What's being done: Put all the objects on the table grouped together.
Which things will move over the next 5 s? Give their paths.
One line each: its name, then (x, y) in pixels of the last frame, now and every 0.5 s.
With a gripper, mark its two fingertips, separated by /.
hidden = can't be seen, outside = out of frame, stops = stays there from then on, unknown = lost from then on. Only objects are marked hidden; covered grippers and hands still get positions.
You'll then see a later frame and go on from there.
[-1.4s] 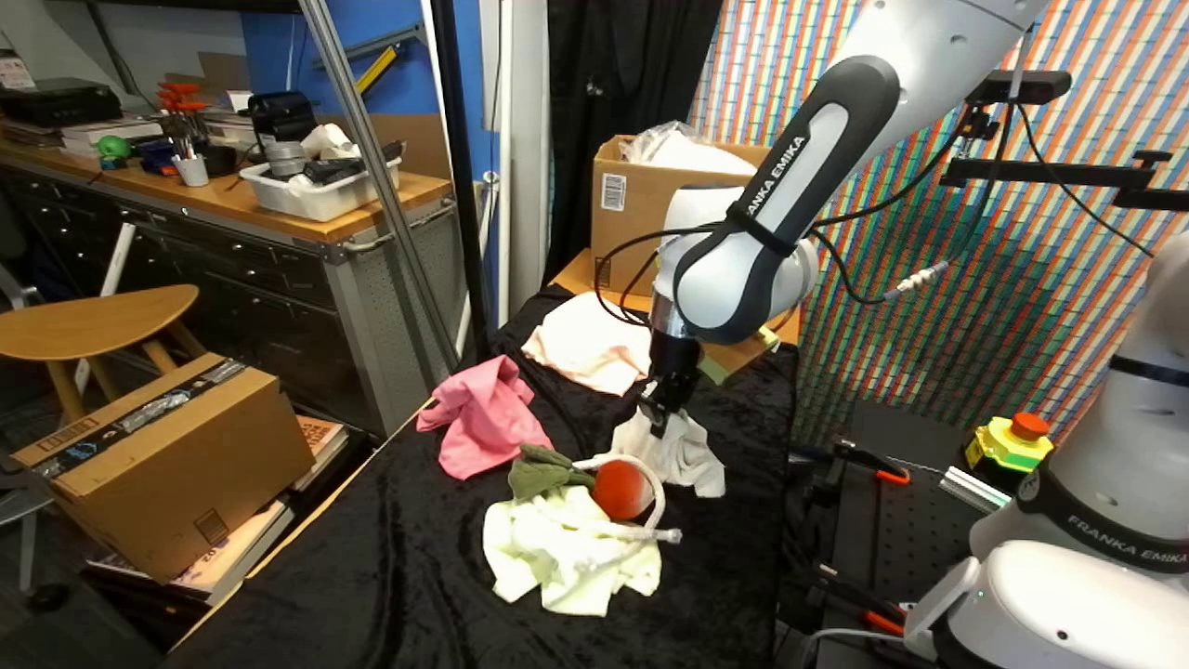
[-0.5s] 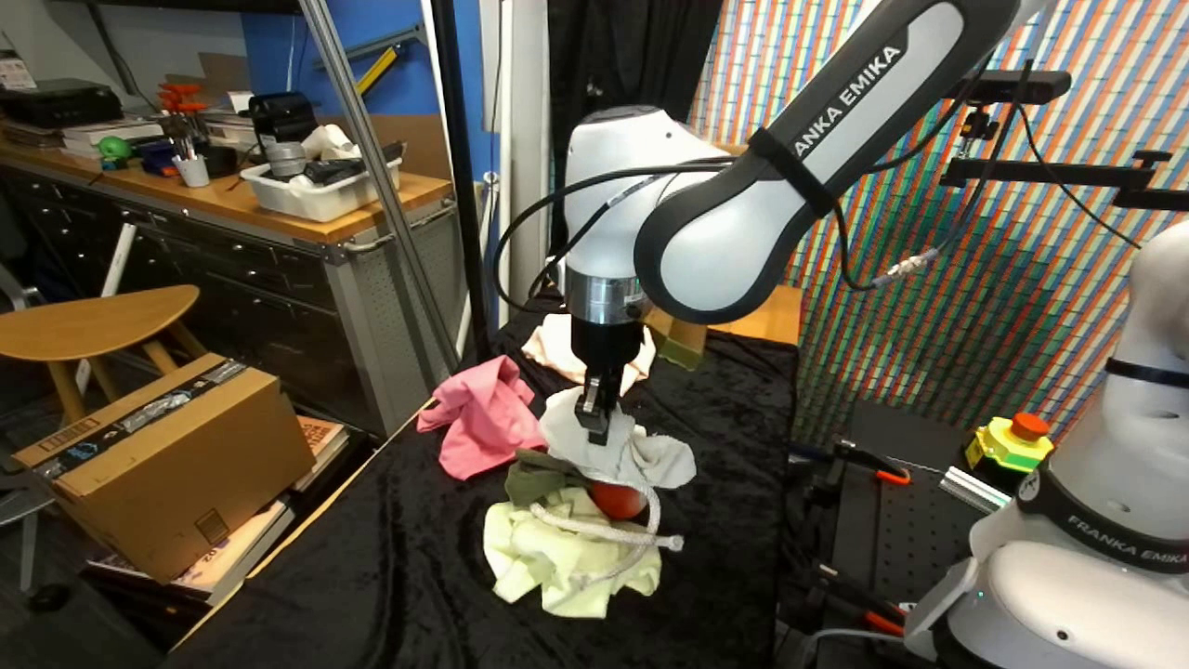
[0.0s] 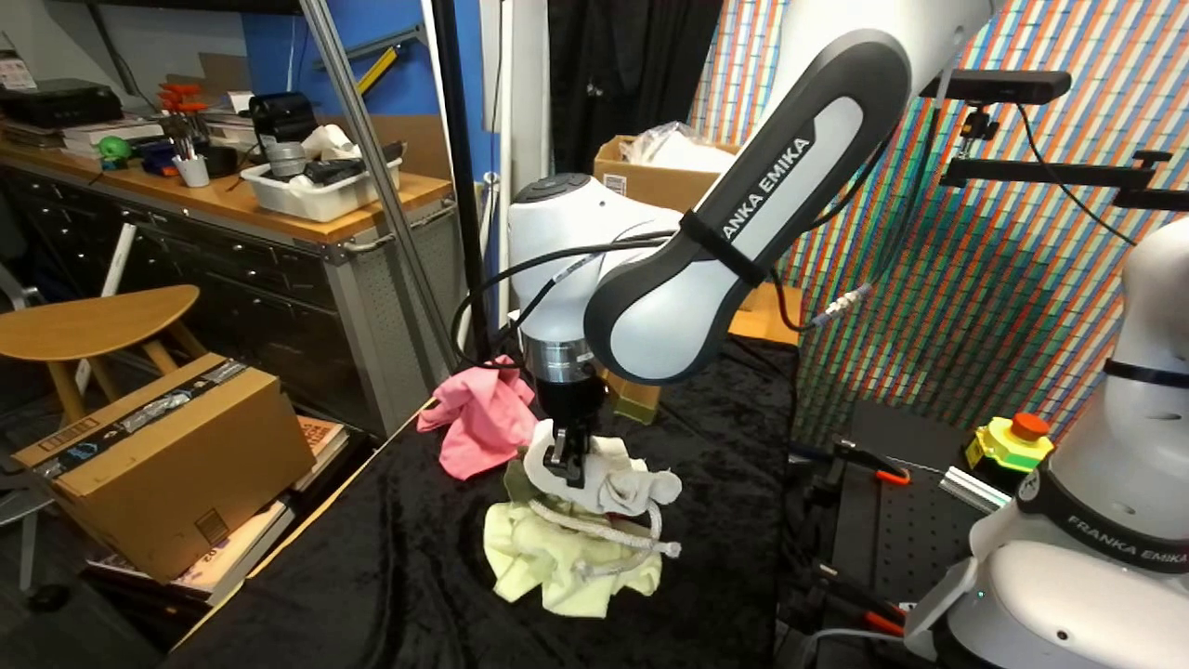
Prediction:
gripper: (580, 469)/(576, 481) (575, 444)/(559, 484) (554, 408)/(530, 455) (521, 362)/(490, 405) (501, 339)/(467, 376) (509, 344)/(497, 383) (502, 341)/(504, 378) (493, 352)/(497, 387) (491, 364)/(495, 399) (496, 384)/(498, 402) (489, 401)/(489, 403)

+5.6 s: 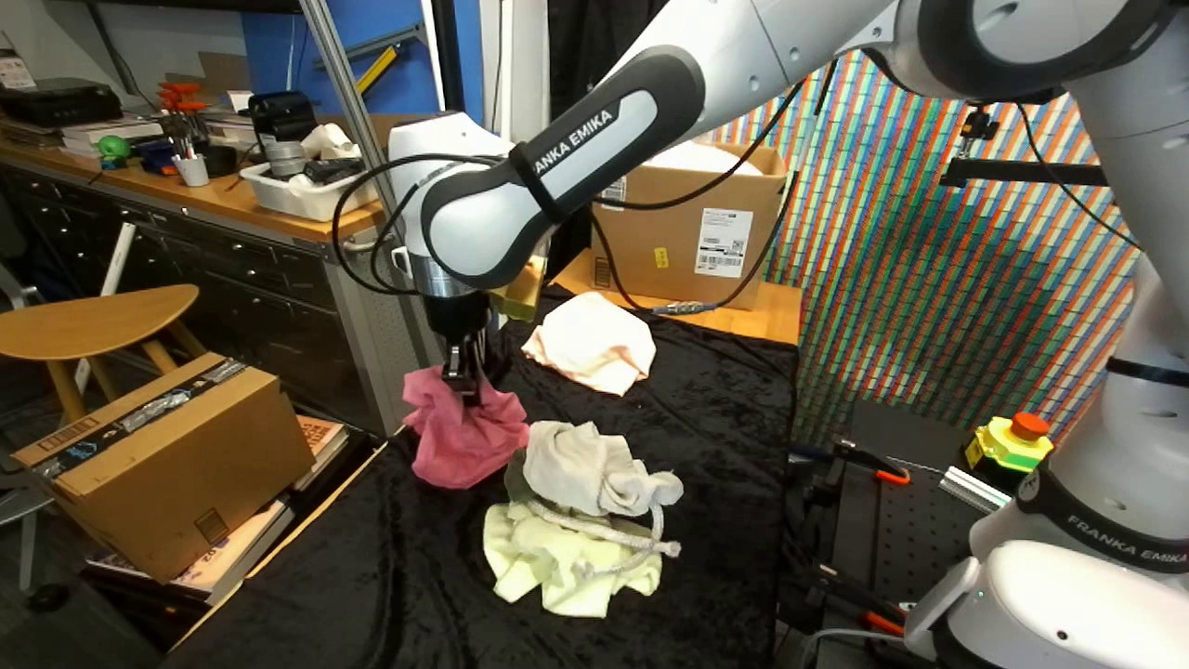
pink cloth: (463, 429) (478, 454) (492, 479) (520, 499) stops
gripper: (475, 399)/(475, 401) (492, 404)/(492, 407) (520, 445)/(520, 448) (556, 473)/(557, 476) (562, 468)/(563, 478) (546, 424)/(550, 461) (545, 379)/(545, 421) (564, 325)/(545, 354) (583, 276)/(549, 292) (588, 282)/(550, 294) (605, 300)/(567, 310)

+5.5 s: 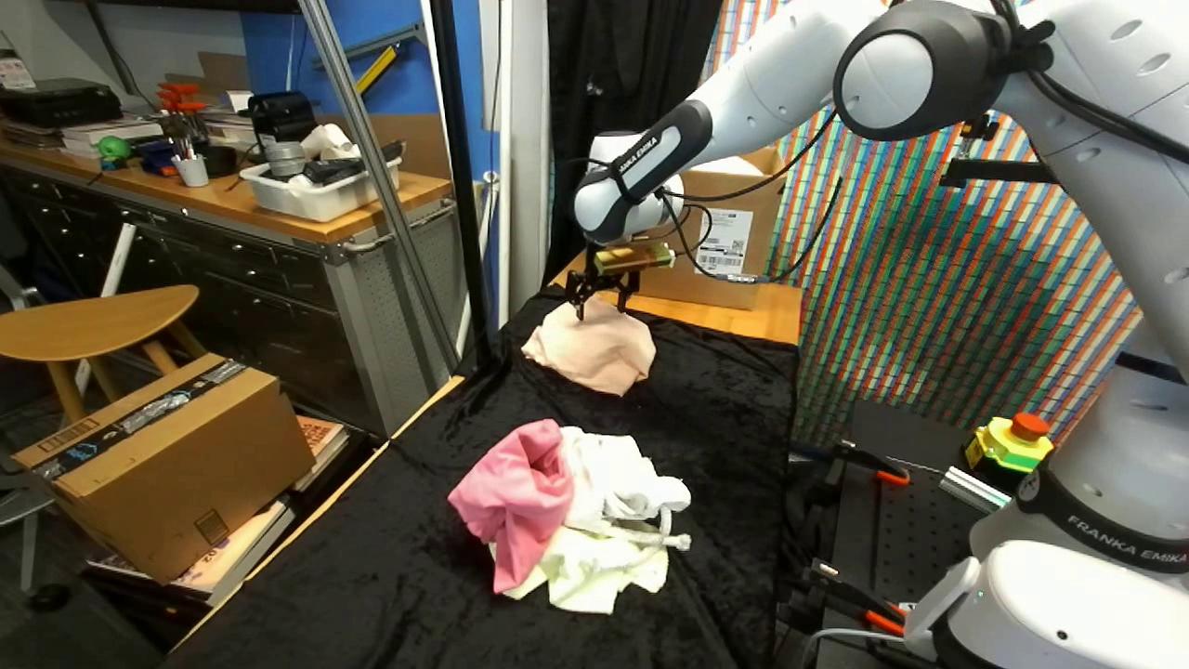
peach cloth: (591, 346) (588, 348) (585, 351) (582, 354) (578, 357) (580, 357) (580, 357) (578, 359) (576, 364) (574, 356) (565, 352)
gripper: (621, 310)/(583, 318) (630, 310)/(593, 317) (619, 321)/(580, 327) (590, 340)/(552, 345) (582, 344)/(544, 350) (591, 344)/(556, 355) (594, 345)/(564, 360) (586, 356)/(575, 363) (581, 362)/(578, 365) (578, 339)/(575, 342) (577, 322)/(575, 325)

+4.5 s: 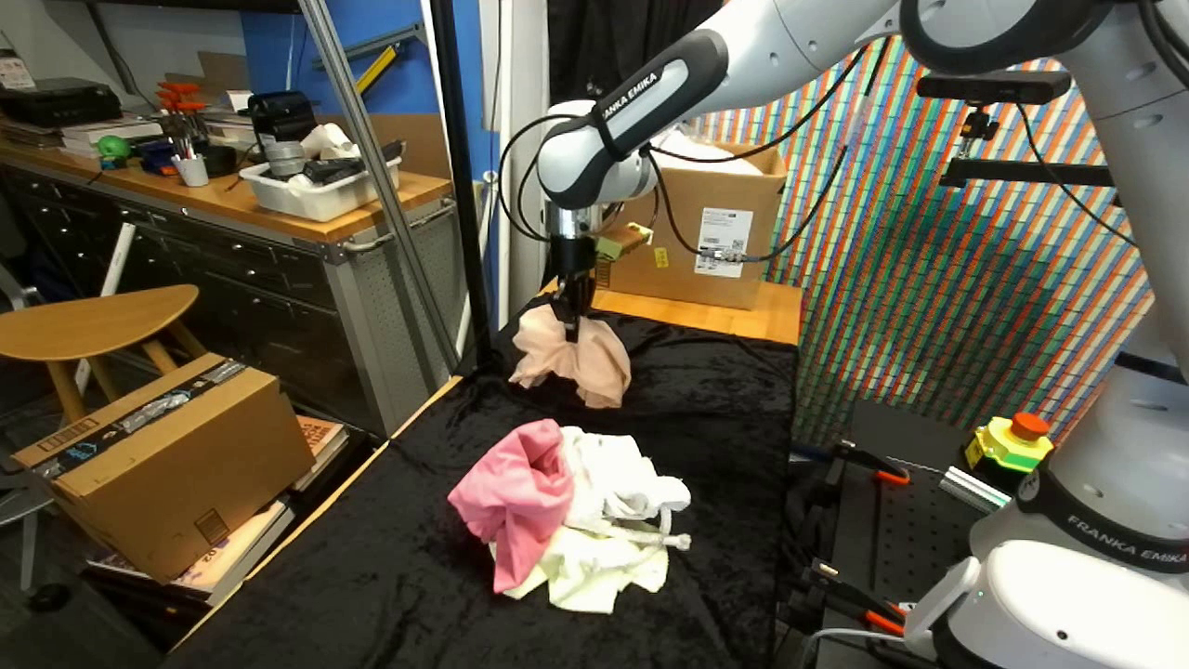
peach cloth: (574, 355) (565, 353) (550, 379) (534, 417) (545, 464) (553, 475) stops
gripper: (578, 338)/(575, 340) (576, 321)/(574, 324) (558, 324)/(556, 328) (556, 383)/(555, 388) (566, 445)/(565, 452) (579, 468)/(577, 474) (569, 454)/(563, 471) (571, 392)/(551, 432) (615, 337)/(589, 375) (684, 308)/(663, 338) (749, 313)/(733, 338)

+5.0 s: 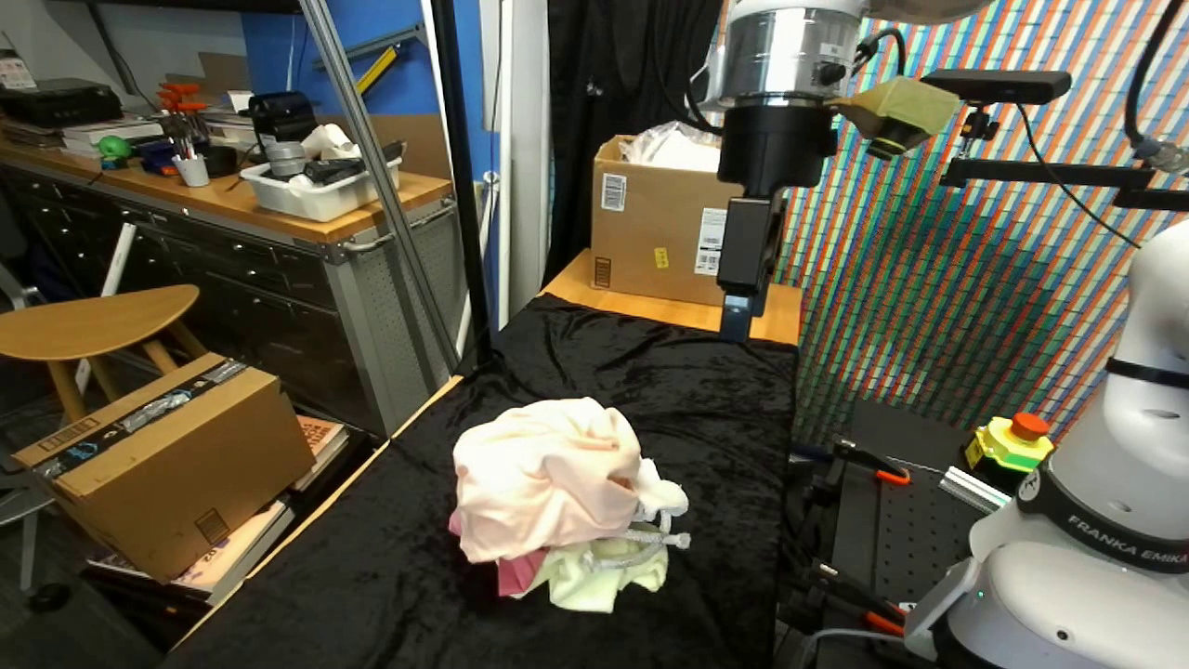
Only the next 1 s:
gripper: (749, 313)/(733, 338) (778, 310)/(766, 340) (785, 301)/(775, 332)

